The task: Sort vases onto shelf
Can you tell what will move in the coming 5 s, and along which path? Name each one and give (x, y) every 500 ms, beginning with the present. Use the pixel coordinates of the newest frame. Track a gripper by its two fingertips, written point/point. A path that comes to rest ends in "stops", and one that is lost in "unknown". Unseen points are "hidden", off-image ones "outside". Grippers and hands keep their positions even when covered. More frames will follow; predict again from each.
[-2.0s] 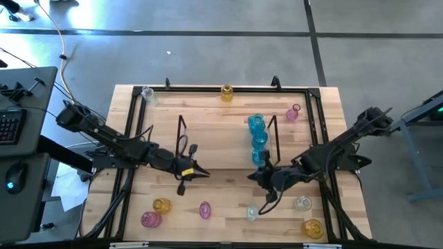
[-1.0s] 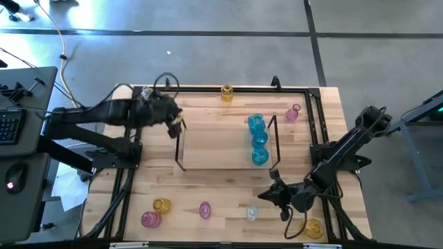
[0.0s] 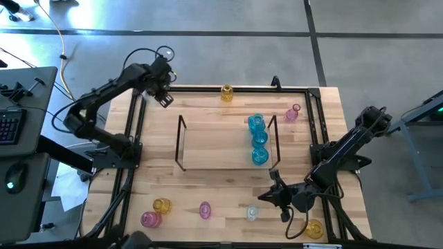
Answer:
clear glass bottle vase: (150, 96) (150, 96) (150, 96) (150, 96) (150, 96) (150, 96) (150, 96) (150, 96) (150, 96) hidden (188, 87)
robot's left gripper: (157, 91)/(161, 95) (149, 85)/(154, 90) (148, 89)/(153, 93) (146, 88)/(151, 92) (146, 90)/(151, 94) (145, 88)/(150, 93) (144, 90)/(148, 95) (145, 92)/(148, 95) (147, 92)/(147, 92) (146, 84)/(147, 85) (172, 79)/(173, 79)

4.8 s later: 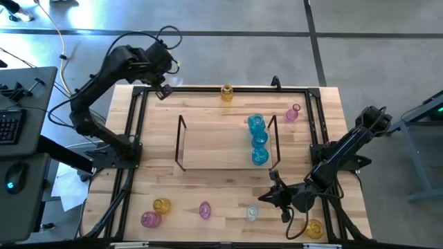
clear glass bottle vase: (173, 80) (211, 97) (228, 122) (233, 128) (234, 130) (235, 131) (237, 135) (235, 133) (235, 133) (233, 132) hidden
robot's left gripper: (159, 77)/(160, 78) (196, 94)/(196, 94) (217, 117)/(217, 117) (220, 120)/(219, 120) (222, 123)/(222, 123) (223, 124)/(223, 125) (226, 127)/(226, 128) (226, 126)/(226, 127) (226, 126)/(226, 128) stops

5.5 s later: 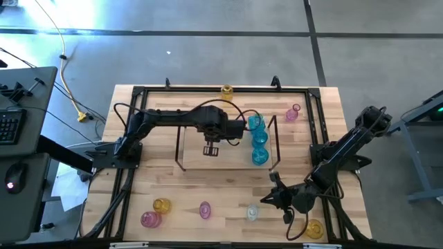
clear glass bottle vase: hidden (228, 133) (231, 133) (234, 132) (236, 130) stops
robot's left gripper: (214, 133)/(214, 133) (215, 132)/(215, 132) (220, 132)/(220, 132) (226, 128)/(226, 128) (225, 135)/(225, 135) (230, 130)/(230, 130) (228, 129)/(228, 129) (233, 153)/(233, 153) (203, 175)/(203, 175) (180, 188)/(180, 188) (199, 198)/(199, 198)

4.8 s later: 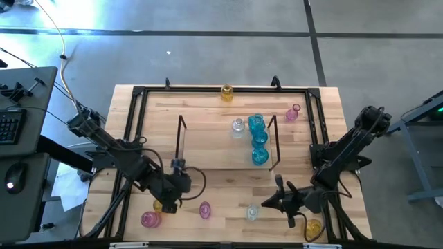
round clear glass vase: hidden hidden hidden (302, 203) (302, 203) hidden hidden hidden hidden hidden (239, 150)
robot's left gripper: (190, 189)/(190, 189) (209, 192)/(209, 192) (215, 187)/(215, 187) (213, 189)/(213, 189) (212, 189)/(212, 189) (211, 189)/(211, 189) (207, 189)/(207, 189) (204, 183)/(204, 183) (197, 161)/(197, 161) (193, 147)/(193, 147) (196, 145)/(196, 145)
robot's right gripper: (261, 206)/(261, 206) (274, 198)/(274, 196) (298, 199)/(302, 190) (303, 206)/(311, 195) (299, 207)/(306, 196) (302, 208)/(309, 197) (304, 207)/(308, 200) (302, 205)/(305, 200) (292, 211)/(294, 205) (267, 197)/(267, 190) (243, 153)/(243, 147)

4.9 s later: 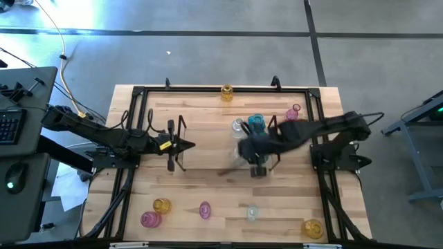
round clear glass vase: (239, 154) hidden hidden hidden hidden hidden hidden (239, 140) stops
robot's left gripper: (196, 145)/(196, 145) (197, 146)/(197, 146) (197, 147)/(197, 147) (197, 147)/(197, 147) (196, 148)/(196, 148) (196, 148)/(196, 148) (196, 148)/(196, 148) (196, 152)/(196, 152) stops
robot's right gripper: (245, 157)/(244, 150) (241, 147)/(240, 141) (242, 144)/(242, 138) (243, 144)/(242, 134) (242, 144)/(241, 133) (246, 150)/(245, 147) (246, 148)/(246, 147) (249, 153)/(249, 152) (258, 188)/(257, 187) (259, 215)/(253, 204) (256, 218)/(249, 207)

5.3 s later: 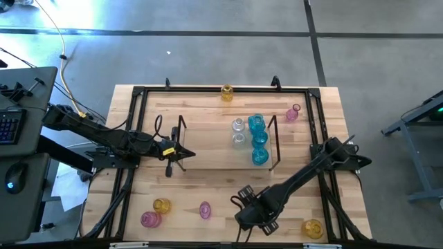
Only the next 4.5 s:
robot's left gripper: (196, 155)/(196, 155) (196, 155)/(196, 155) (196, 155)/(196, 155) (196, 155)/(196, 155) (196, 155)/(196, 155) (196, 155)/(196, 155) (196, 155)/(196, 155) (195, 155)/(195, 155) (195, 152)/(195, 152) (188, 149)/(188, 149)
robot's right gripper: (256, 218)/(249, 208) (254, 216)/(249, 208) (248, 207)/(246, 201) (239, 188)/(239, 182) (237, 164)/(239, 158) (241, 156)/(244, 151) (241, 156)/(244, 151) (240, 157)/(244, 152) (239, 157)/(245, 149) (253, 147)/(254, 144)

